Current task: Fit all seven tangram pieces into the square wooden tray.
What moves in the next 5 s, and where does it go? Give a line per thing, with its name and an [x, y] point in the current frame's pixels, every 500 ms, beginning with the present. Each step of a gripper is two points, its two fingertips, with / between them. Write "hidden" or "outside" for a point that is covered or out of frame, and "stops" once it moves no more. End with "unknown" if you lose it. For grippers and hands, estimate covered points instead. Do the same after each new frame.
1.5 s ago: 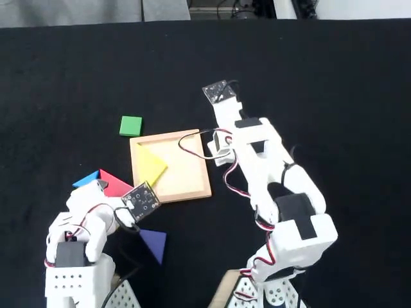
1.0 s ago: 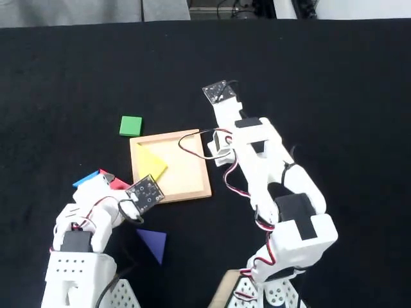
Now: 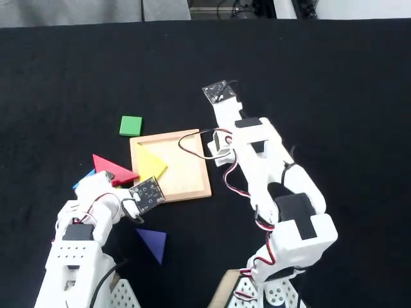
large red triangle: [113, 173] [113, 173] [113, 174] [113, 177] [110, 190] [108, 203] [108, 204] [108, 204] [108, 206] [108, 207] [112, 200]
small blue triangle: [87, 182] hidden hidden hidden hidden [72, 193] hidden hidden hidden hidden hidden
left gripper: [111, 175]/[116, 188] [104, 174]/[110, 185] [97, 172]/[103, 182] [90, 171]/[97, 180] [84, 175]/[92, 184] [77, 178]/[88, 188] [88, 185]/[97, 208] [102, 193]/[108, 227] [100, 195]/[106, 229] [101, 196]/[107, 230] [104, 190]/[114, 216]

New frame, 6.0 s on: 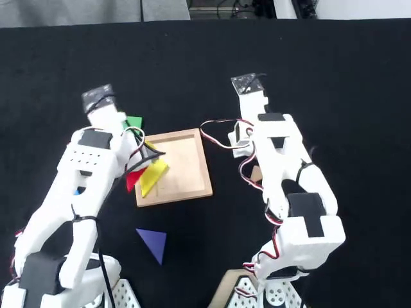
large red triangle: [130, 166] [144, 175] [157, 183] [159, 184] [161, 185] [161, 185] hidden hidden [185, 172] [187, 170] [188, 169]
left gripper: [119, 159]/[152, 148] [132, 177]/[160, 158] [143, 193]/[170, 166] [106, 191]/[138, 160] [62, 188]/[96, 160] [3, 186]/[27, 175] outside outside [1, 218]/[13, 209] [3, 217]/[16, 207] [10, 218]/[22, 209]
right gripper: [249, 149]/[259, 147] [249, 149]/[259, 147] [249, 149]/[259, 147] [249, 149]/[259, 147] [242, 150]/[252, 148] [207, 163]/[217, 158] [168, 194]/[175, 186] [165, 191]/[172, 183] [173, 178]/[181, 171] [186, 161]/[194, 155] [188, 151]/[196, 145]

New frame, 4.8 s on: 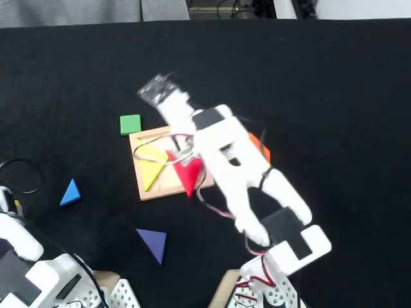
large red triangle: [188, 169] [188, 169] [188, 169] [187, 172] [191, 180] [204, 194] [206, 197] stops
left gripper: [5, 217]/[18, 206] [17, 220]/[29, 213] [28, 224]/[40, 220] [31, 225]/[42, 221] [31, 225]/[43, 221] [33, 225]/[46, 220] [23, 198]/[37, 192] [9, 164]/[25, 156] [92, 168]/[101, 176] [179, 180]/[183, 205] [188, 185]/[200, 208]
right gripper: [193, 150]/[202, 144] [180, 152]/[188, 146] [167, 155]/[175, 148] [168, 155]/[176, 149] [168, 158]/[176, 151] [160, 165]/[167, 158] [180, 171]/[188, 164] [208, 175]/[216, 169] [247, 167]/[256, 165] [284, 157]/[294, 159] [299, 153]/[309, 157]

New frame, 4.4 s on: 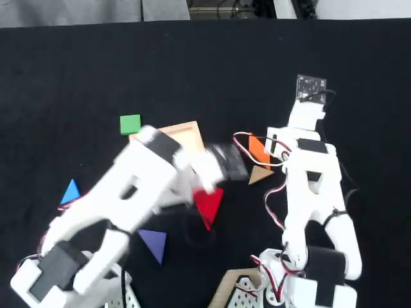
large red triangle: [206, 197] [206, 198] [206, 199] [205, 200] [201, 205] [197, 209] stops
left gripper: [177, 180]/[180, 204] [186, 184]/[197, 208] [196, 188]/[214, 211] [202, 192]/[223, 216] [194, 196]/[203, 223] [185, 200]/[183, 230] [184, 200]/[175, 233] [193, 196]/[185, 228] [200, 192]/[193, 224] [198, 189]/[190, 222] [197, 190]/[191, 222]
right gripper: [281, 158]/[291, 160] [296, 154]/[306, 157] [312, 151]/[321, 155] [324, 148]/[333, 153] [323, 147]/[332, 152] [322, 147]/[331, 152] [322, 146]/[331, 151] stops

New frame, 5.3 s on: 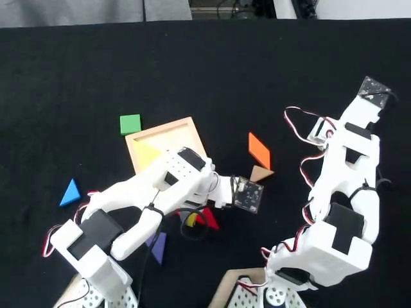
large red triangle: [198, 212] [200, 210] [194, 158] [185, 165] [178, 172] [179, 173] [179, 175] [179, 175] [179, 175] [179, 175] [182, 177]
left gripper: [197, 191]/[191, 223] [200, 190]/[195, 220] [190, 142]/[200, 168] [181, 149]/[190, 173] [173, 154]/[184, 179] [141, 147]/[158, 160] [100, 155]/[119, 154] [64, 210]/[74, 213] [67, 217]/[78, 219] [70, 221]/[81, 223] [70, 221]/[82, 223]
right gripper: [319, 145]/[328, 150] [319, 145]/[328, 150] [319, 145]/[328, 150] [320, 144]/[329, 148] [321, 142]/[330, 147] [320, 143]/[329, 148] [305, 142]/[314, 146] [246, 138]/[256, 136] [215, 141]/[225, 138] [198, 142]/[207, 139] [203, 145]/[211, 142]

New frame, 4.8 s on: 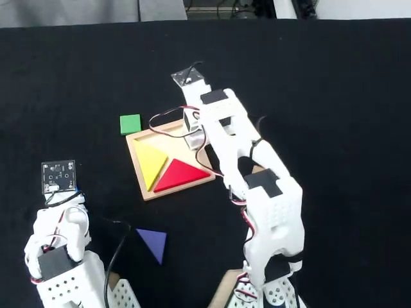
large red triangle: [180, 175] [184, 181] [196, 192] [200, 191] [199, 189] [199, 189] [198, 189] stops
large yellow triangle: [150, 162] [157, 164] [170, 171] [175, 170] stops
square wooden tray: [170, 158] [177, 163] [192, 173] [197, 172] stops
right gripper: [200, 142]/[207, 139] [208, 148]/[215, 145] [226, 163]/[233, 162] [231, 164]/[238, 163] [229, 163]/[237, 161] [228, 172]/[236, 169] [226, 182]/[235, 178] [236, 167]/[245, 162] [252, 155]/[263, 148] [252, 153]/[265, 145] [252, 151]/[266, 142]

